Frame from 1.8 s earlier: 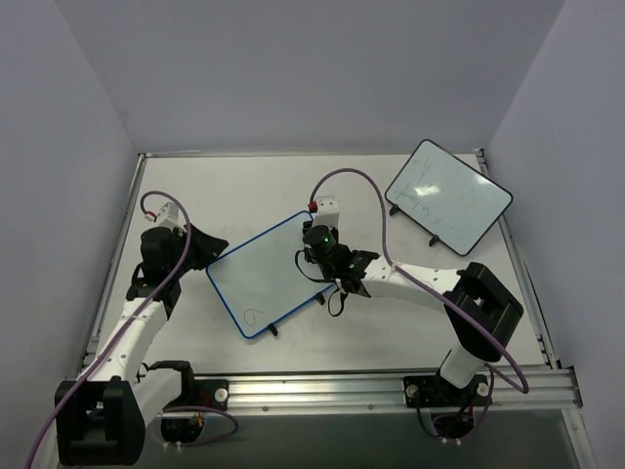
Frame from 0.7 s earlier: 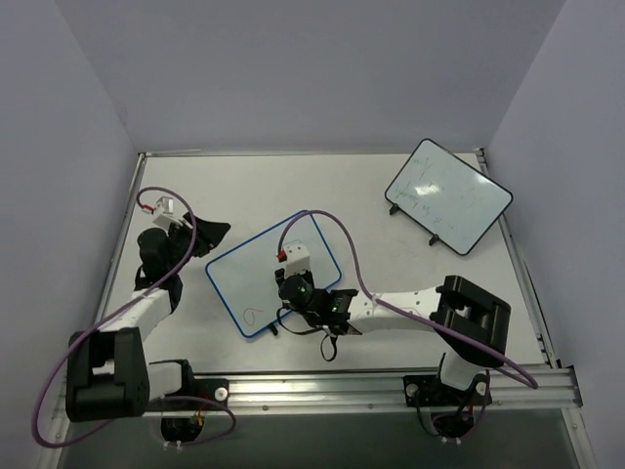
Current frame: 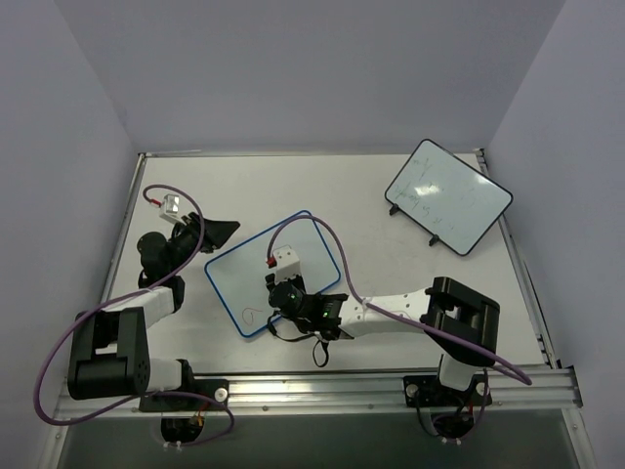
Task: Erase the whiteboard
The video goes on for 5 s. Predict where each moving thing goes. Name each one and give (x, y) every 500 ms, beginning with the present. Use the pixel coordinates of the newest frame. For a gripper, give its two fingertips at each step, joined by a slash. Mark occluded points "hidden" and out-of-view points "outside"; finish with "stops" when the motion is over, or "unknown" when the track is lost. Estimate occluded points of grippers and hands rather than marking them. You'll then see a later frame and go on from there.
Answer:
left gripper: (240, 224)/(236, 230) (244, 228)/(240, 233) (251, 232)/(247, 237) (253, 235)/(249, 240) (238, 233)/(234, 241) (231, 234)/(226, 244) (234, 237)/(228, 247) (238, 238)/(232, 247) (240, 237)/(234, 246) stops
right gripper: (270, 279)/(293, 275) (268, 280)/(290, 276) (268, 280)/(290, 276) (267, 281)/(290, 276) (266, 281)/(288, 276) (263, 284)/(285, 280) (256, 294)/(278, 289) (249, 309)/(272, 302) (238, 315)/(260, 308) (243, 310)/(266, 303) (247, 301)/(269, 295)

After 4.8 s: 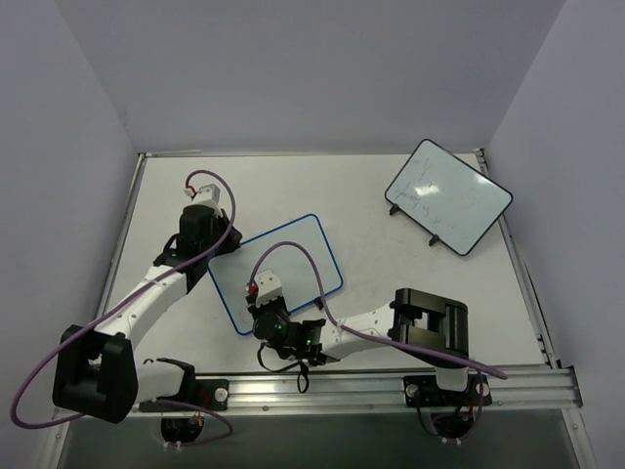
left gripper: (242, 236)/(236, 246) (243, 236)/(237, 246) (245, 235)/(239, 245) (247, 235)/(241, 245) (248, 235)/(242, 245) (249, 235)/(244, 245) (251, 234)/(245, 244) (251, 234)/(245, 244) (252, 234)/(246, 244) (253, 234)/(247, 244) (252, 218)/(247, 228)
right gripper: (250, 301)/(272, 295) (240, 301)/(262, 295) (230, 302)/(252, 295) (223, 307)/(245, 299) (224, 315)/(247, 307) (231, 321)/(254, 314) (248, 308)/(271, 301) (267, 290)/(290, 287) (295, 275)/(317, 274) (322, 261)/(345, 261) (349, 251)/(371, 254)

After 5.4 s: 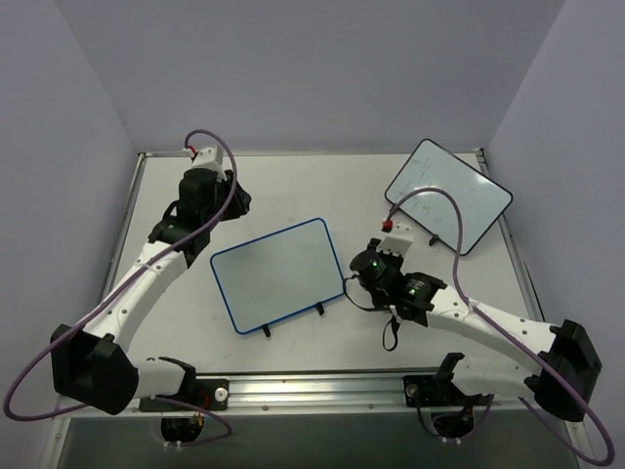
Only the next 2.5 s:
left gripper: (251, 198)/(247, 209) (250, 189)/(246, 201) (253, 198)/(248, 209) (254, 201)/(249, 212) (254, 203)/(247, 215) (244, 213)/(236, 227)
right gripper: (373, 244)/(394, 250) (404, 272)/(414, 283) (405, 283)/(412, 295) (399, 266)/(417, 281) (397, 247)/(425, 263) (418, 241)/(441, 256)

